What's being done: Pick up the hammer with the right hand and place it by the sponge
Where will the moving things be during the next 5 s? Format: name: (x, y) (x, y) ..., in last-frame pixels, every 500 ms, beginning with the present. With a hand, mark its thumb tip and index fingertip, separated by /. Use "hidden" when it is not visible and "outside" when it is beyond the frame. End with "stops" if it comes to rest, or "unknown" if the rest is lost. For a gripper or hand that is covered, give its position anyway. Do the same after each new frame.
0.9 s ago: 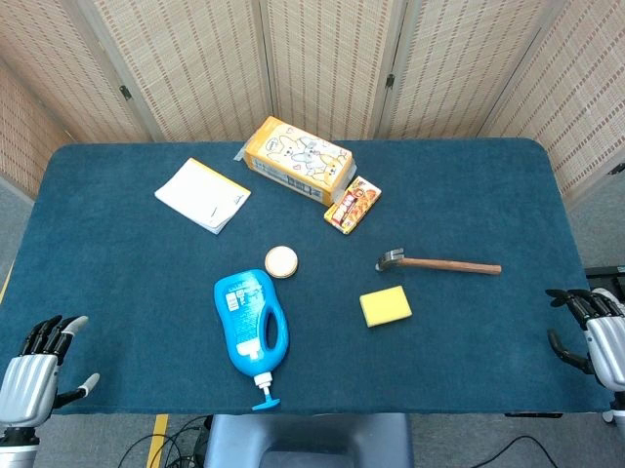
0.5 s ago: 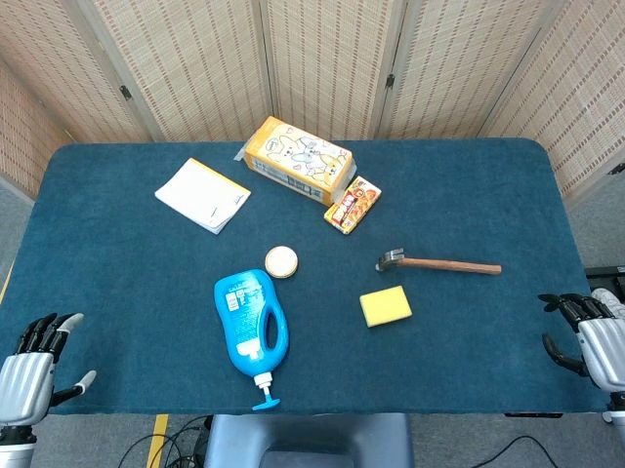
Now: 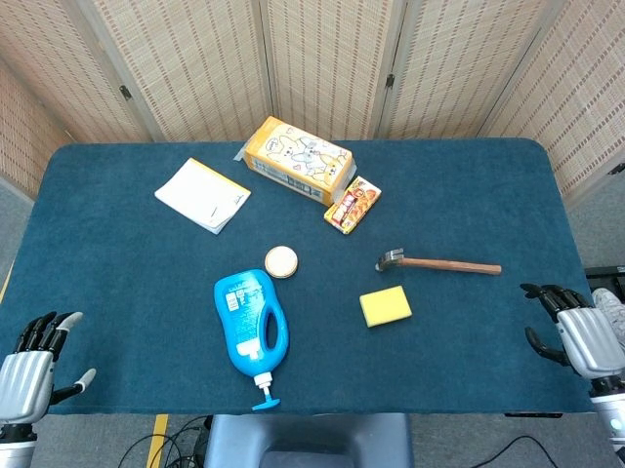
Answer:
wooden-handled claw hammer: (436, 263) (436, 263) (436, 263) (436, 263) (436, 263) (436, 263) (438, 260) (439, 254) (447, 257) (455, 274) (450, 281)
left robot hand: (94, 371)/(81, 315) (90, 375)/(76, 319) (84, 378)/(69, 323) (78, 380)/(63, 324) (74, 382)/(58, 326) (71, 383)/(54, 327) (70, 384)/(54, 328) (70, 385)/(53, 329) (72, 385)/(57, 329) (77, 385)/(63, 329) (76, 386)/(63, 330)
right robot hand: (527, 329)/(520, 286) (467, 299)/(456, 259) (431, 280)/(419, 243) (416, 273)/(406, 245) (411, 270)/(404, 251) (410, 269)/(404, 253) (411, 266)/(405, 251) (412, 260)/(405, 246) (419, 262)/(410, 249) (424, 282)/(413, 270) (416, 293)/(406, 280)

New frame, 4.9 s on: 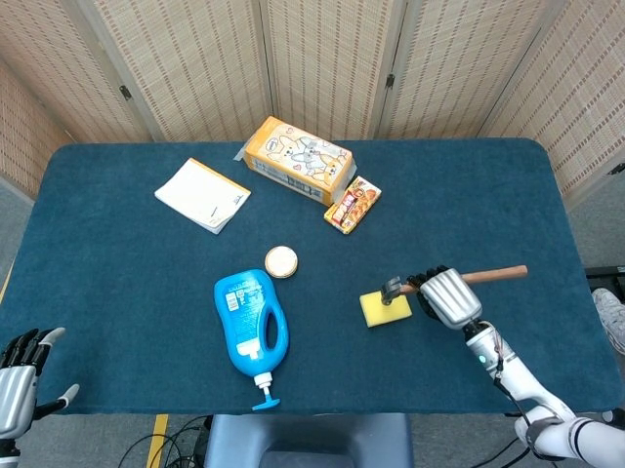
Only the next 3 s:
wooden-handled claw hammer: (452, 282) (443, 278) (445, 280) (435, 267) (409, 265) (396, 276) (394, 283)
right robot hand: (418, 293)/(408, 281) (410, 290)/(399, 278) (412, 293)/(402, 281) (405, 275)/(395, 262) (383, 265)/(371, 241) (412, 270)/(399, 238) (466, 274)/(453, 241)

